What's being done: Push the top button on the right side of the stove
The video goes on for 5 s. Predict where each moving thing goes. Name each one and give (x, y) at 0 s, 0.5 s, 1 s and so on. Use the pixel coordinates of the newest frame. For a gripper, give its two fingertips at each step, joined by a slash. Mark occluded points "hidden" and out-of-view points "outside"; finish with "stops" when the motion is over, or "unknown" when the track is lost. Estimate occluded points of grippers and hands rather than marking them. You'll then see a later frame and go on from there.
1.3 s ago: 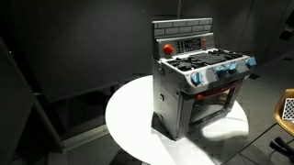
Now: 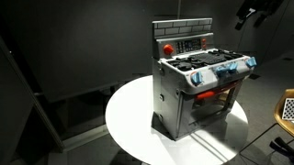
black robot gripper: (237, 29)/(255, 27) (218, 36)/(235, 34) (208, 37)/(225, 36) (204, 38)/(220, 37) (204, 38)/(220, 38) (207, 37)/(225, 36) (208, 38)/(226, 37) (209, 40)/(226, 39) (208, 41)/(225, 39) (206, 41)/(223, 40) (210, 40)/(227, 39)

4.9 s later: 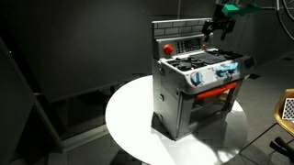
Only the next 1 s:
black robot gripper: (206, 41)/(222, 40) (221, 37)/(239, 36) (237, 33)/(255, 31)

